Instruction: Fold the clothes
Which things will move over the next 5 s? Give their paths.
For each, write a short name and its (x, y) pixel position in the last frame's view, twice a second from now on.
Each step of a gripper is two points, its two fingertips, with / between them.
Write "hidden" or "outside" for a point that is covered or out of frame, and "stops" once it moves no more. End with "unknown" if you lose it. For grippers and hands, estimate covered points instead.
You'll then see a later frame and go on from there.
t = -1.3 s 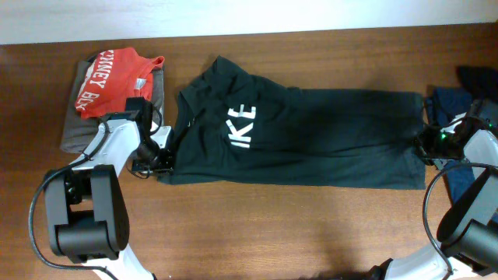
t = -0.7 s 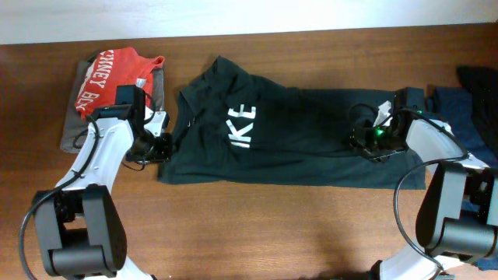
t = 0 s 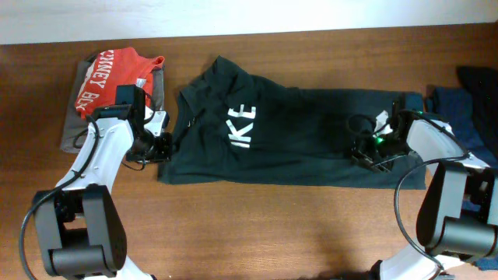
robot's left gripper: (161, 159)/(169, 158) (162, 158)/(170, 158) (162, 158)/(170, 158) (162, 157)/(174, 157) (167, 149)/(183, 149) (172, 149)/(188, 149) (183, 149)/(191, 149) (176, 151)/(176, 151) (154, 106)/(177, 107) (221, 93)/(239, 98) (239, 100)/(239, 100)
robot's right gripper: (345, 157)/(357, 164) (342, 156)/(345, 158) (343, 128)/(347, 131) (377, 142)/(389, 155) (415, 168)/(426, 182) (421, 193)/(421, 193) (423, 194)/(423, 194) (429, 198)/(429, 198) (440, 177)/(453, 194) (429, 131)/(443, 148) (428, 132)/(443, 148)

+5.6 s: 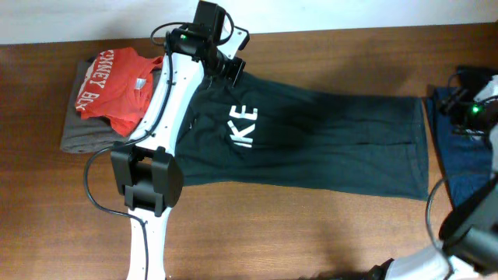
robot's right gripper: (435, 101)/(451, 115) (398, 105)/(411, 115) (398, 108)/(408, 118) (411, 117)/(420, 127) (413, 111)/(419, 119) (416, 114)/(417, 116) (417, 110)/(420, 113) (414, 113)/(422, 121) (415, 112)/(421, 119) (412, 114)/(417, 119) (414, 116)/(414, 116)

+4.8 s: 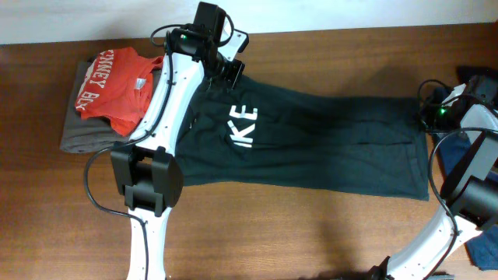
dark green T-shirt: (294, 137) (294, 139) (294, 142) (293, 145) stops
robot's left gripper: (235, 77)/(235, 77) (235, 77)/(235, 77) (212, 97)/(212, 97) (204, 107)/(210, 109) (193, 111)/(210, 116) (209, 119)/(211, 120) (205, 94)/(205, 94) (199, 118)/(199, 118) (195, 132)/(197, 132) (177, 103)/(200, 106) (202, 115)/(202, 115)
robot's right gripper: (414, 115)/(417, 118) (425, 102)/(425, 102) (455, 121)/(455, 121) (454, 129)/(454, 129) stops

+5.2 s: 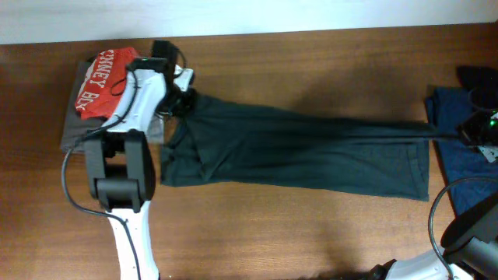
dark green T-shirt: (291, 148) (289, 149) (289, 149) (289, 149) (289, 149) (296, 147) (294, 146) (282, 145) (276, 145) (275, 145) (272, 144)
robot's left gripper: (189, 113)/(189, 113) (179, 113)/(193, 112) (179, 113)/(193, 113) (181, 114)/(195, 114) (182, 114)/(210, 110) (173, 81)/(205, 79) (159, 67)/(195, 69) (158, 69)/(194, 70) (157, 70)/(194, 72) stops
robot's right gripper: (460, 137)/(461, 138) (448, 135)/(459, 148) (413, 158)/(422, 168) (429, 141)/(429, 142) (410, 153)/(430, 170) (406, 168)/(406, 168) (428, 134)/(428, 135) (315, 131)/(316, 131) (301, 134)/(312, 133) (327, 143)/(327, 143) (275, 117)/(275, 117)

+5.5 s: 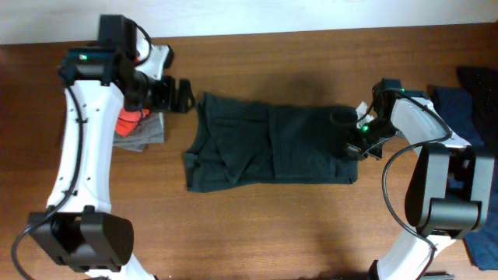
dark green T-shirt: (269, 143) (269, 143) (270, 143) (271, 143) (272, 142) (272, 143) (271, 143) (271, 143) (276, 149) (228, 141) (235, 140)
robot's left gripper: (157, 103)/(194, 103) (184, 142)/(217, 143) (186, 156)/(217, 155) (186, 167)/(210, 158) (206, 152)/(223, 148) (186, 153)/(202, 144) (199, 141)/(215, 137) (213, 140)/(230, 141) (227, 153)/(227, 153) (184, 110)/(185, 110) (237, 113)/(238, 114)
robot's right gripper: (338, 156)/(339, 156) (320, 176)/(320, 176) (324, 141)/(336, 141) (326, 143)/(339, 143) (326, 143)/(339, 143) (327, 145)/(338, 145) (327, 142)/(338, 142) (328, 142)/(337, 143) (328, 145)/(337, 146) (328, 146)/(338, 147) (328, 150)/(338, 151)

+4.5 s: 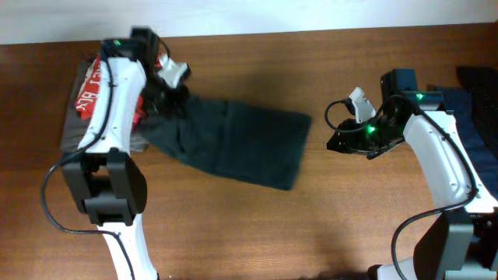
dark green T-shirt: (228, 141) (235, 140) (241, 139) (247, 138) (247, 146) (249, 147) (250, 145) (251, 143) (265, 138) (265, 138) (268, 141)
robot's left gripper: (184, 110)/(185, 110) (237, 113)/(238, 114) (252, 126)/(274, 140) (213, 106)/(213, 106) (260, 119)/(260, 119) (278, 104)/(281, 104) (216, 109)/(232, 109) (213, 109)/(231, 110) (214, 105)/(235, 107) (227, 150)/(233, 150) (234, 157)/(234, 157)
robot's right gripper: (328, 146)/(338, 147) (328, 150)/(338, 151) (328, 151)/(338, 152) (328, 149)/(338, 151) (328, 148)/(338, 149) (327, 146)/(339, 147) (275, 130)/(294, 122) (306, 122)/(308, 121) (314, 122)/(325, 120) (292, 149)/(307, 149) (290, 169)/(290, 169)

